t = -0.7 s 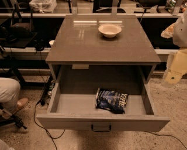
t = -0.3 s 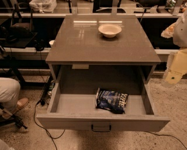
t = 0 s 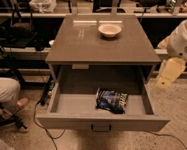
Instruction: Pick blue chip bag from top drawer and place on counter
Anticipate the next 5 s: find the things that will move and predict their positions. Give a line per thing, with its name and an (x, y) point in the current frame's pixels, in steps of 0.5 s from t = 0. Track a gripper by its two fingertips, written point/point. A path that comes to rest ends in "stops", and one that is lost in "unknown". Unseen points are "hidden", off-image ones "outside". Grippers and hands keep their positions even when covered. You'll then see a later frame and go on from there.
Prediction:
blue chip bag: (112, 101) (112, 101) (112, 101) (112, 101) (112, 101) (112, 101) (112, 101) (112, 101) (113, 99) (118, 94) (131, 82)
robot gripper: (158, 91)/(157, 81) (139, 96)/(139, 88) (128, 98)/(129, 90) (122, 98)/(123, 89) (114, 100)/(116, 89) (107, 102)/(111, 91) (104, 105)/(108, 93) (104, 107)/(108, 97) (109, 102)/(111, 96) (116, 94)/(118, 90) (131, 81)/(133, 76)

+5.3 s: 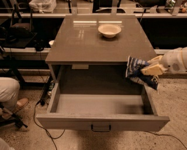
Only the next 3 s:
blue chip bag: (142, 73) (148, 62) (146, 52) (137, 41) (126, 40) (117, 45) (115, 45)
robot gripper: (142, 71)/(144, 66) (148, 61)/(151, 55) (146, 50)/(149, 45) (136, 40)/(139, 34) (125, 37)/(128, 33) (116, 42)/(118, 37) (115, 47)/(118, 37)

